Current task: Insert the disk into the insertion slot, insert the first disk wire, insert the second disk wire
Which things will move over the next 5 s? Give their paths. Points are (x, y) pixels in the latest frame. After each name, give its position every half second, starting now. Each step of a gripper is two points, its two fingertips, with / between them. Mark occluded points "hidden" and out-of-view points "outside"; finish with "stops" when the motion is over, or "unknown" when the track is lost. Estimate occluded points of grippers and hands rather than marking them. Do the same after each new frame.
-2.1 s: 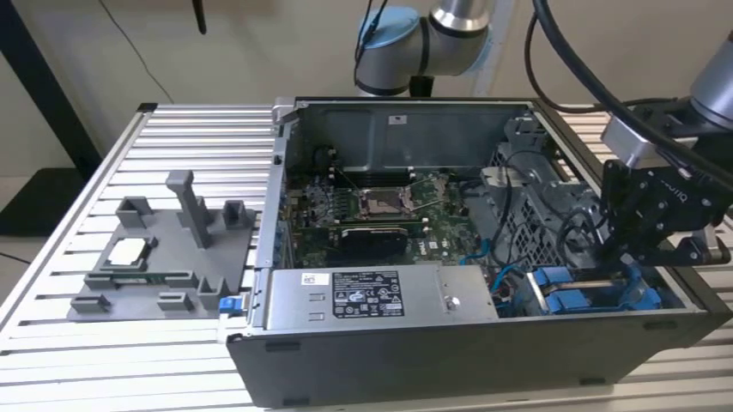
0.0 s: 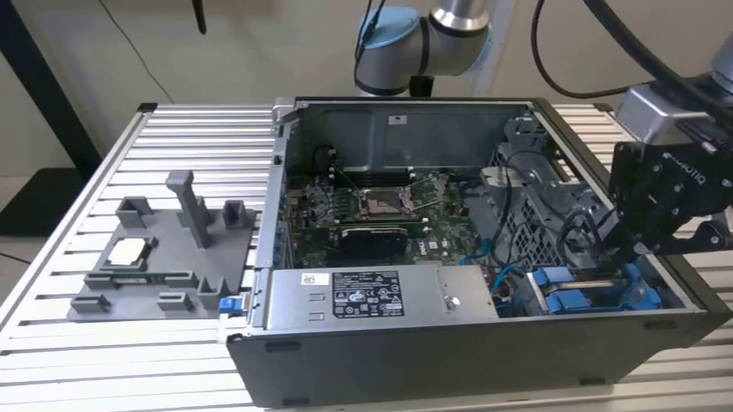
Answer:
black disk cable with connector: (586, 231) (594, 228) (596, 226) (598, 224) stops
gripper: (613, 246)/(623, 259) (620, 236)/(631, 249) (626, 228)/(637, 241) (630, 223)/(641, 236) (630, 223)/(642, 236) (630, 222)/(642, 236) (634, 222)/(645, 236) (644, 222)/(656, 235) (655, 221)/(667, 235) (652, 220)/(664, 233) (645, 216)/(657, 228)

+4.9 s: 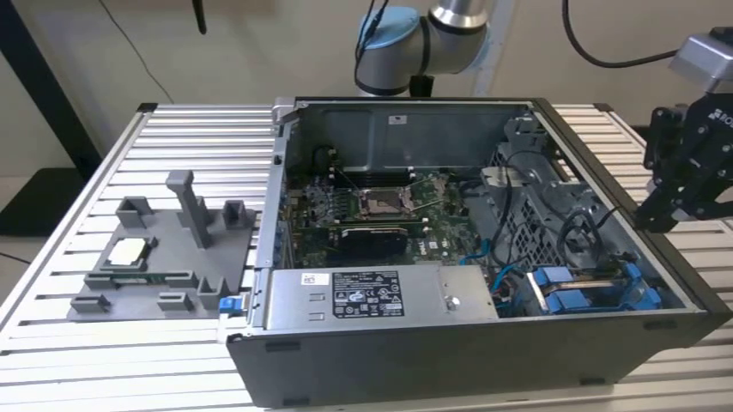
gripper: (646, 216)/(658, 229) (643, 213)/(654, 225) (642, 214)/(653, 227) (641, 213)/(652, 226) (639, 214)/(649, 227) (638, 218)/(642, 224) (638, 218)/(642, 224) (638, 219)/(642, 223) (638, 219)/(642, 223) (639, 216)/(643, 221) (638, 212)/(642, 217)

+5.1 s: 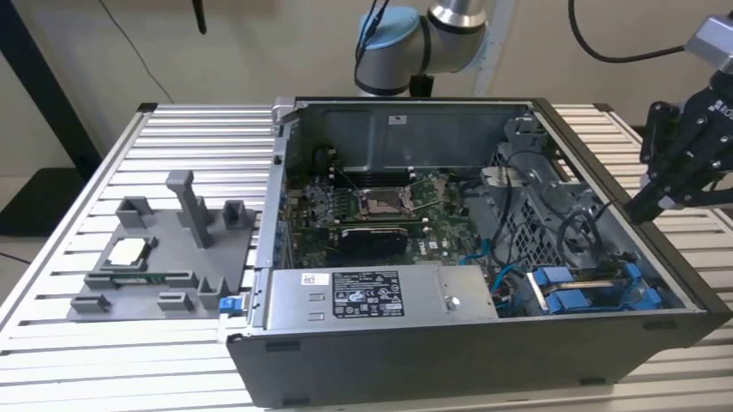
black disk cable with connector: (596, 216) (589, 213) (582, 209) (570, 220) (563, 226) (561, 228) (561, 228) (561, 230) (561, 233) (561, 236) (560, 240)
gripper: (637, 212)/(641, 216) (629, 209)/(633, 214) (613, 210)/(617, 214) (593, 211)/(596, 215) (575, 212)/(578, 216) (574, 212)/(577, 216) (574, 212)/(577, 216) (573, 213)/(576, 218) (571, 217)/(574, 221) (568, 222)/(571, 226) (567, 227)/(570, 231)

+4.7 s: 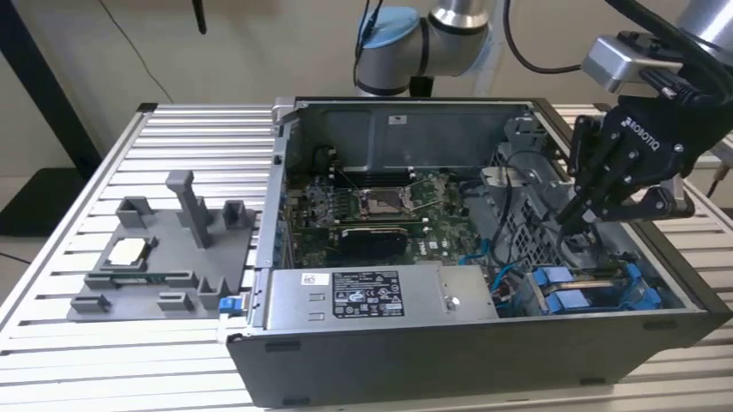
gripper: (567, 224)/(571, 229) (568, 229)/(571, 234) (572, 237)/(575, 242) (573, 243)/(576, 248) (572, 249)/(576, 254) (572, 250)/(575, 254) (571, 254)/(575, 258) (571, 256)/(575, 261) stops

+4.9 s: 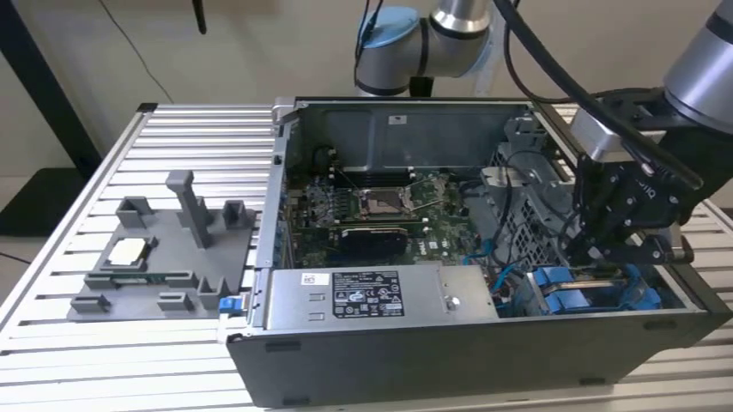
gripper: (577, 255)/(580, 260) (583, 257)/(586, 262) (588, 261)/(591, 266) stops

